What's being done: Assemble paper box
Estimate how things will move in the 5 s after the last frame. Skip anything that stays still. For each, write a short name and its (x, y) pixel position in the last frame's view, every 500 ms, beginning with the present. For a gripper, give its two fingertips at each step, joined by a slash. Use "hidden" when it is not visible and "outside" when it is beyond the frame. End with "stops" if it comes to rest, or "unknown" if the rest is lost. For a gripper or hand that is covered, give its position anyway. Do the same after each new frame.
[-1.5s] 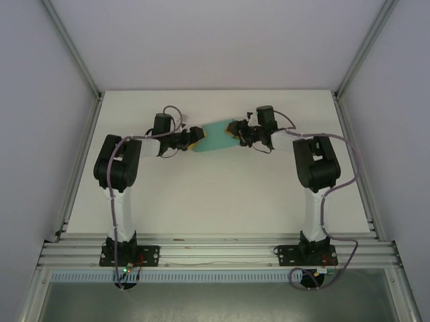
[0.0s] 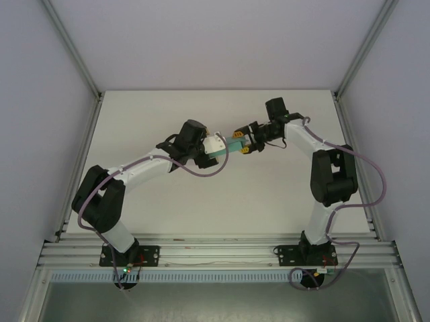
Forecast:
teal paper box: (225, 147) (229, 144) (229, 150) (226, 163) (223, 166) (222, 167) (222, 166) (222, 166) (220, 167) stops
robot's left gripper: (212, 136)/(218, 158) (215, 141)/(218, 152) (215, 139)/(217, 149) (213, 160)/(213, 169) (211, 166)/(210, 174) (212, 165)/(212, 172) (212, 165)/(213, 172) (213, 163)/(215, 171) (215, 159)/(218, 171) (212, 153)/(220, 172) (196, 148)/(211, 166)
robot's right gripper: (232, 138)/(236, 147) (232, 135)/(237, 146) (232, 128)/(240, 149) (261, 121)/(283, 127) (242, 149)/(258, 136) (237, 160)/(243, 152) (238, 151)/(238, 151) (238, 150)/(238, 150) (238, 155)/(238, 155) stops

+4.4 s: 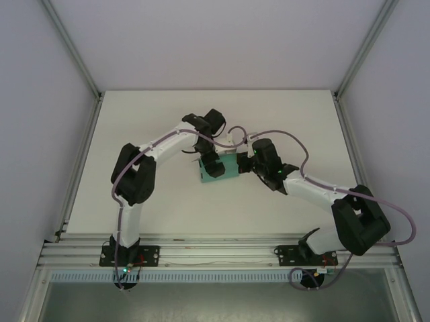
teal paper box: (219, 168) (218, 167) (217, 168) (217, 168) (217, 169) (217, 171) (217, 172) (216, 172) (212, 175) (212, 178) (211, 179)
robot's left gripper: (214, 155)/(220, 174) (203, 146)/(216, 164) (192, 154)/(201, 163) (200, 159)/(201, 160) (197, 163)/(198, 163) (199, 171)/(199, 171) (201, 157)/(201, 157) (201, 158)/(204, 158) (188, 156)/(211, 158) (183, 183)/(204, 185) (194, 180)/(209, 179)
robot's right gripper: (236, 156)/(236, 156) (237, 156)/(237, 156) (236, 158)/(236, 158) (235, 160)/(235, 160) (232, 162)/(232, 162) (232, 167)/(232, 167) (236, 159)/(236, 159) (235, 161)/(235, 161) (231, 163)/(231, 163) (230, 164)/(230, 164) (228, 167)/(228, 167)

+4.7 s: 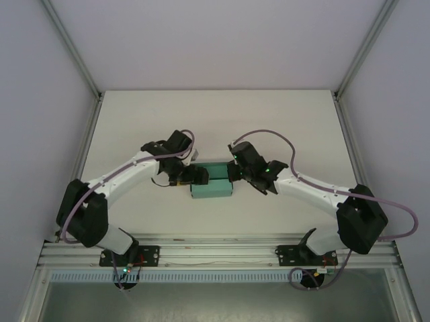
teal paper box: (212, 180) (211, 178) (210, 180) (208, 180) (208, 180) (210, 177) (214, 173) (216, 169) (217, 165) (221, 165) (221, 164)
robot's left gripper: (189, 184)/(207, 184) (196, 175)/(210, 175) (197, 176)/(212, 176) (191, 169)/(212, 171) (183, 198)/(201, 200) (198, 185)/(212, 185) (203, 179)/(217, 180) (208, 174)/(221, 175) (211, 172)/(222, 173) (213, 174)/(224, 175) (213, 175)/(224, 177)
robot's right gripper: (228, 166)/(228, 166) (231, 167)/(231, 167) (230, 171)/(230, 171) (230, 171)/(230, 171) (229, 171)/(230, 171) (228, 173)/(229, 173) (228, 168)/(228, 168) (228, 163)/(228, 163) (229, 162)/(229, 162) (231, 164)/(239, 164) (229, 169)/(242, 162)

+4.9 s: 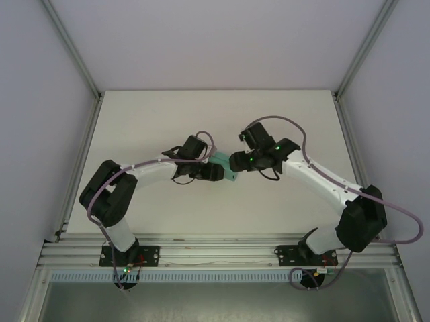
robot's left gripper: (213, 175)/(224, 177) (214, 176)/(225, 177) (214, 175)/(225, 177) (209, 175)/(223, 178) (190, 162)/(209, 162) (198, 165)/(212, 164) (201, 161)/(214, 161) stops
robot's right gripper: (232, 166)/(245, 161) (234, 168)/(244, 159) (234, 164)/(239, 159) (238, 159)/(238, 159) (238, 158)/(238, 158) (236, 158)/(236, 158) (237, 159)/(237, 159) (236, 160)/(236, 160) (234, 159)/(234, 159) (235, 159)/(236, 159) (233, 170)/(234, 170)

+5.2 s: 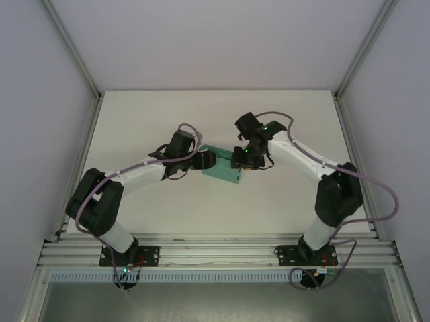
robot's left gripper: (203, 161)/(216, 161) (203, 161)/(216, 161) (205, 162)/(218, 162) (205, 162)/(218, 162) (205, 163)/(219, 162) (205, 162)/(219, 162) (203, 163)/(218, 163) (193, 172)/(213, 175) (187, 157)/(202, 164) (187, 154)/(198, 167) (188, 153)/(199, 165)
robot's right gripper: (232, 168)/(240, 167) (236, 157)/(246, 154) (238, 158)/(243, 157) (242, 159)/(242, 159) (240, 162)/(241, 162) (239, 166)/(239, 166) (239, 170)/(239, 170) (240, 169)/(240, 169) (239, 171)/(239, 171) (235, 172)/(235, 172) (231, 174)/(239, 172)

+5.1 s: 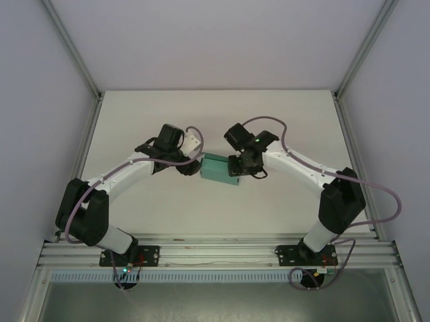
teal paper box: (221, 169) (222, 169) (222, 168) (223, 167) (223, 167) (223, 167) (221, 168) (220, 169) (219, 169) (221, 164) (226, 158)
robot's left gripper: (189, 153)/(200, 166) (190, 154)/(201, 166) (191, 154)/(202, 166) (191, 155)/(202, 167) (192, 156)/(203, 167) (192, 156)/(203, 167) (197, 159)/(208, 170) (202, 163)/(211, 170) (199, 173)/(208, 179) (204, 164)/(214, 168) (210, 155)/(220, 159)
robot's right gripper: (231, 173)/(240, 170) (235, 161)/(245, 158) (234, 161)/(241, 159) (235, 162)/(244, 160) (237, 163)/(244, 161) (240, 159)/(240, 159) (237, 162)/(237, 162) (237, 168)/(237, 168) (235, 168)/(235, 168) (236, 163)/(236, 163) (242, 156)/(242, 156)

